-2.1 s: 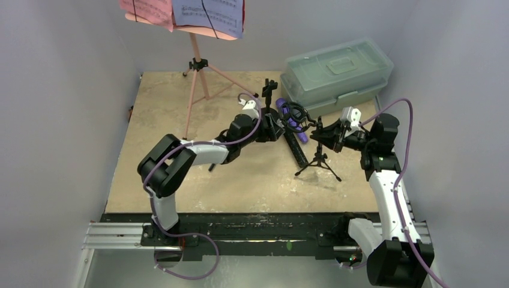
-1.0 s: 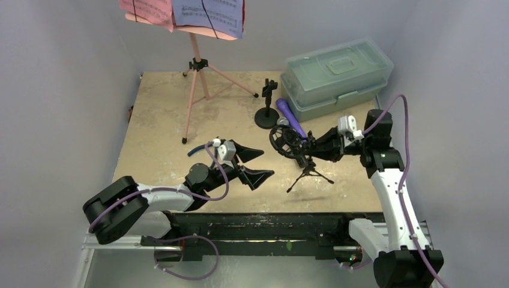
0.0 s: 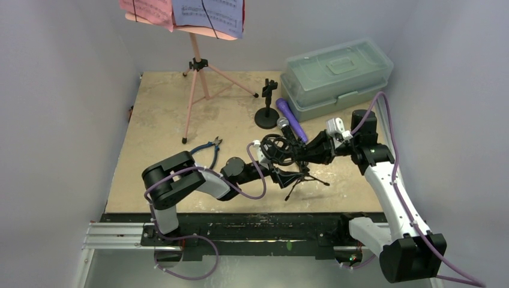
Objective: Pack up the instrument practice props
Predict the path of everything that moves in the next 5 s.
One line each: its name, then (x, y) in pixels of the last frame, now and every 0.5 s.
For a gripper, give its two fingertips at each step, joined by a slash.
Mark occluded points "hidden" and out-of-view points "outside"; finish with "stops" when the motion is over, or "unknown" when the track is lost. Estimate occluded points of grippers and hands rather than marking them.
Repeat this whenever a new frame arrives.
black mini tripod with shock mount: (293, 162) (293, 161) (290, 158) (271, 150) (265, 146) (271, 147) (277, 145) (277, 144) (278, 145) (278, 149) (270, 148)
robot's left gripper: (298, 155)/(304, 173) (303, 150)/(308, 164) (307, 159)/(307, 160) (288, 148)/(288, 148) (269, 135)/(270, 135) (276, 135)/(276, 135) (280, 132)/(280, 132) (280, 131)/(281, 131) (281, 132)/(281, 132) (282, 140)/(283, 140) (271, 141)/(272, 141)
robot's right gripper: (294, 158)/(294, 156) (294, 158)/(293, 157) (294, 157)/(293, 156) (299, 164)/(297, 140) (298, 151)/(300, 133) (288, 148)/(290, 139) (285, 147)/(286, 142) (284, 147)/(285, 143) (285, 147)/(285, 146) (289, 156)/(289, 154) (288, 164)/(289, 144)

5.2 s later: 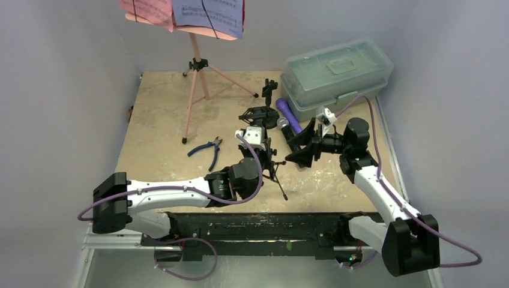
black mini tripod with shock mount: (266, 148) (274, 146) (276, 146) (277, 146) (280, 149) (283, 155) (274, 151) (275, 149) (277, 149) stops
robot's left gripper: (268, 137)/(268, 138) (275, 135)/(276, 135) (277, 134)/(278, 134) (278, 135)/(278, 135) (281, 138)/(282, 138) (285, 148)/(285, 148) (276, 142)/(277, 142) (278, 139)/(278, 139) (279, 139)/(279, 139) (280, 139)/(280, 140) (283, 142)/(283, 142)
robot's right gripper: (286, 157)/(287, 143) (284, 151)/(285, 145) (282, 151)/(283, 148) (283, 150)/(283, 148) (286, 154)/(286, 153) (289, 172)/(288, 160) (288, 168)/(287, 150) (285, 157)/(285, 149) (284, 156)/(284, 151) (285, 156)/(285, 155) (289, 174)/(288, 155)

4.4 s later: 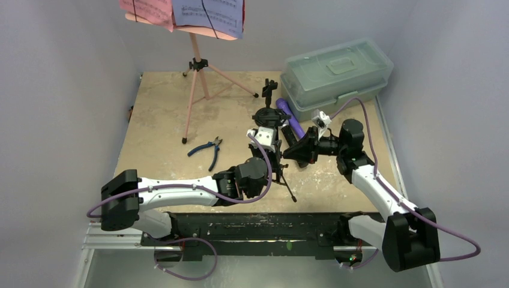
black mini tripod with shock mount: (277, 149) (279, 152) (279, 149) (279, 144) (281, 142) (289, 142) (304, 135) (334, 109) (339, 113) (335, 113) (340, 116)
robot's left gripper: (279, 139)/(279, 139) (283, 142)/(283, 142) (282, 138)/(282, 138) (285, 132)/(285, 132) (288, 130)/(288, 131) (280, 139)/(299, 145) (263, 163)/(280, 178) (233, 162)/(252, 177) (222, 166)/(241, 178) stops
robot's right gripper: (284, 155)/(284, 154) (288, 169)/(288, 156) (286, 167)/(286, 149) (284, 162)/(285, 148) (285, 154)/(285, 153) (291, 154)/(291, 152) (305, 144)/(306, 142) (336, 119)/(338, 117) (337, 122)/(339, 121) (338, 121)/(340, 119) (343, 116)/(346, 114)

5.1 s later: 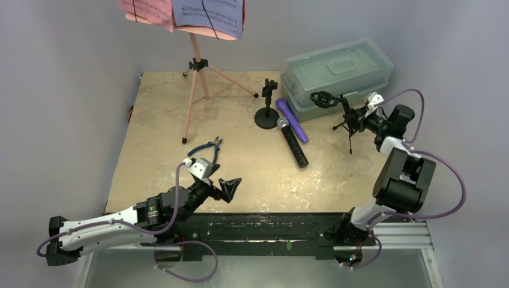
black mini tripod with shock mount: (340, 116) (352, 113) (349, 120) stops
robot's left gripper: (221, 165)/(241, 178) (220, 165)/(240, 177) (221, 166)/(241, 178) (222, 166)/(241, 179) (220, 159)/(242, 170) (212, 129)/(235, 133) (194, 97)/(212, 95) (191, 66)/(210, 69) (194, 48)/(208, 51) (200, 49)/(203, 49) (198, 51)/(201, 52)
robot's right gripper: (343, 114)/(346, 112) (344, 122)/(350, 117) (344, 130)/(355, 121) (353, 136)/(368, 123) (348, 158)/(364, 142) (321, 161)/(332, 144) (319, 164)/(328, 146) stops

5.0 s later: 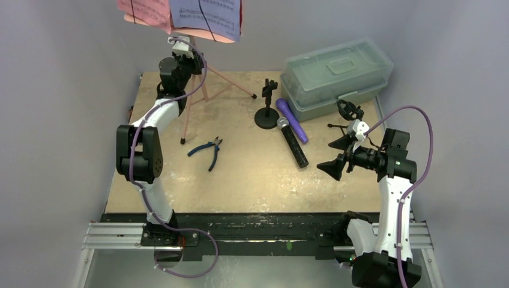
pink music stand: (195, 56) (191, 60) (193, 69) (196, 78) (201, 81) (206, 83) (212, 84) (218, 84) (224, 84) stops
pink sheet of music: (145, 11) (138, 15) (136, 23) (134, 32) (140, 34) (146, 36) (153, 37) (160, 37) (168, 37) stops
blue sheet of music: (206, 16) (204, 19) (209, 27) (214, 36) (223, 38) (232, 40) (241, 41) (248, 41) (256, 41) stops
black round-base microphone stand: (267, 107) (267, 107) (270, 108) (273, 108) (275, 108) (278, 108) (280, 108) stops
robot's left gripper: (198, 51)/(201, 52) (194, 59)/(197, 59) (190, 74)/(193, 74) (200, 91)/(203, 91) (209, 97)/(212, 97) (206, 100)/(209, 99) (220, 98)/(224, 97) (229, 98)/(233, 98) (228, 104)/(249, 106) (226, 131)/(245, 139) (210, 115)/(230, 128)

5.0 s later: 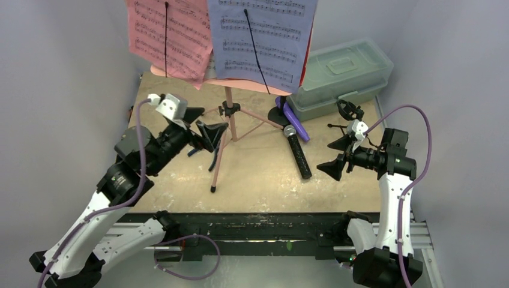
pink sheet of music: (171, 37) (171, 37) (171, 37) (171, 36) (169, 33) (168, 29) (163, 29) (158, 33) (192, 42) (219, 64) (249, 120)
robot's left gripper: (206, 110)/(227, 122) (181, 74)/(203, 78) (189, 67)/(208, 69) (193, 66)/(210, 68) (195, 67)/(202, 68) (189, 67)/(189, 67) (182, 71)/(182, 71) (169, 74)/(169, 74) (206, 88)/(206, 88) (234, 110)/(234, 110) (249, 140)/(249, 140)
robot's right gripper: (317, 165)/(327, 146) (317, 165)/(327, 146) (317, 165)/(327, 146) (317, 165)/(327, 146) (317, 165)/(327, 146) (317, 165)/(327, 146) (317, 165)/(327, 146) (317, 165)/(327, 146) (317, 166)/(327, 146) (317, 167)/(327, 148) (313, 175)/(317, 153)

